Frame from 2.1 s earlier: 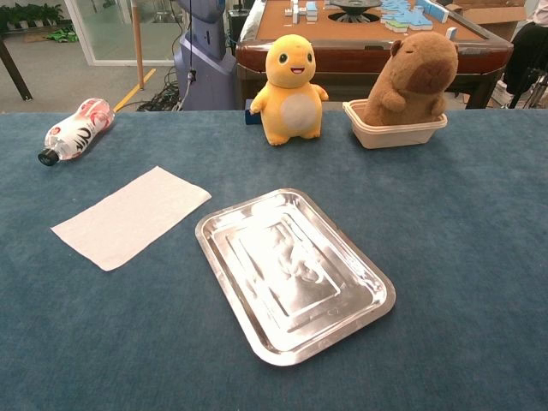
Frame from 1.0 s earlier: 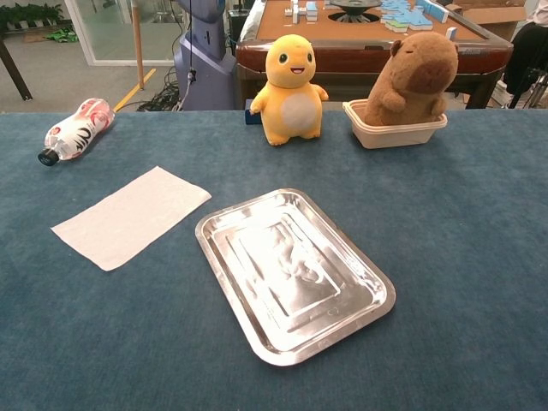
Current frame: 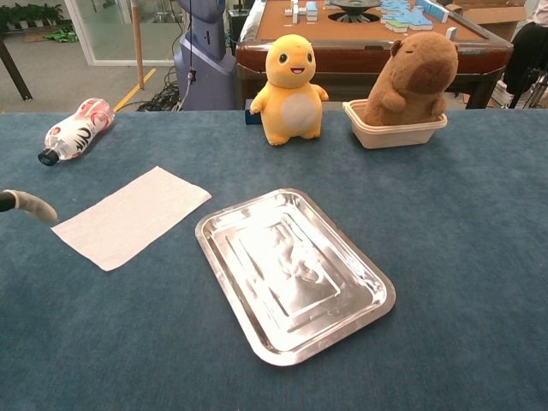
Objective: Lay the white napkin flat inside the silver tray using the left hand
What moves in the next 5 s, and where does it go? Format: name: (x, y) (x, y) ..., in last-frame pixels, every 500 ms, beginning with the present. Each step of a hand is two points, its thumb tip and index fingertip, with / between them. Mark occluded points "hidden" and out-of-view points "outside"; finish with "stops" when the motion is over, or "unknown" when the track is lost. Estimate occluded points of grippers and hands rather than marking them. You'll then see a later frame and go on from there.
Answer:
left robot hand: (0, 293)/(55, 219) (39, 285)/(90, 220) (65, 278)/(107, 218) (67, 278)/(104, 222) (81, 279)/(116, 224) (88, 278)/(119, 228) (98, 280)/(125, 235) (104, 279)/(125, 240) (107, 276)/(122, 240) (109, 276)/(123, 241) (112, 271)/(123, 243)

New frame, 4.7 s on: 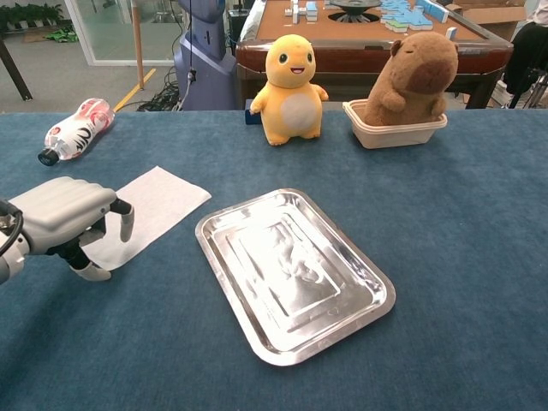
white napkin: (131, 217) (132, 215) (134, 213) (136, 210) (140, 204) (153, 199) (165, 203) (177, 210) (188, 221) (213, 233) (252, 268)
left robot hand: (110, 276)/(124, 241) (114, 267)/(122, 244) (118, 258)/(120, 247) (118, 250)/(118, 247) (116, 235)/(116, 232) (121, 220)/(121, 215) (126, 217)/(126, 213) (133, 223)/(133, 219) (140, 234)/(141, 230) (155, 244)/(156, 239) (178, 265)/(180, 260)

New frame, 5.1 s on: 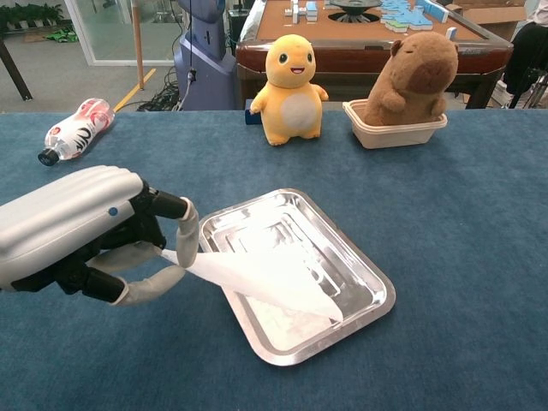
white napkin: (260, 276) (262, 282) (260, 277) (257, 270) (254, 265) (248, 259) (244, 253) (244, 247) (255, 247) stops
left robot hand: (182, 270)/(185, 265) (177, 271)/(180, 266) (177, 269)/(180, 265) (176, 267)/(181, 257) (172, 264)/(185, 240) (163, 256)/(183, 221) (156, 244)/(173, 209) (157, 232)/(173, 200) (173, 226)/(187, 194) (181, 225)/(196, 193) (180, 218)/(207, 209)

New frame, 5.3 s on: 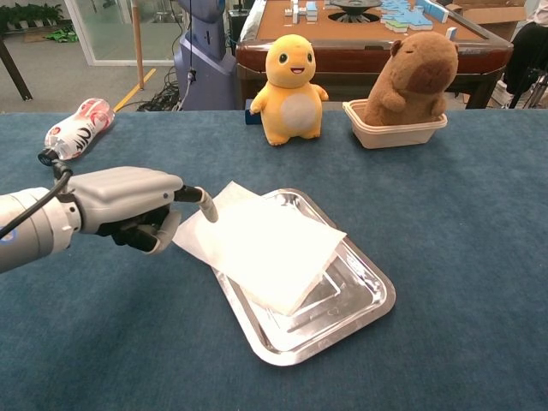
white napkin: (258, 247) (258, 247) (258, 247) (258, 247) (264, 251) (273, 257) (278, 259) (287, 259) stops
left robot hand: (178, 213)/(214, 220) (181, 227)/(224, 223) (187, 239)/(230, 235) (191, 251)/(231, 247) (199, 260)/(239, 258) (208, 265)/(248, 262) (214, 267)/(254, 265) (224, 265)/(262, 263) (228, 263)/(267, 260) (235, 276)/(278, 274) (246, 292)/(289, 291)

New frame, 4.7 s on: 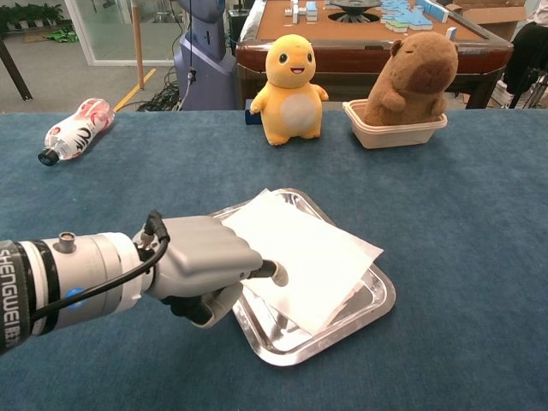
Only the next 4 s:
left robot hand: (240, 285)/(283, 283) (250, 297)/(292, 296) (256, 307)/(298, 304) (249, 312)/(290, 309) (232, 310)/(273, 309) (233, 308)/(277, 307) (226, 289)/(274, 286) (167, 217)/(215, 205) (62, 155)/(85, 141)

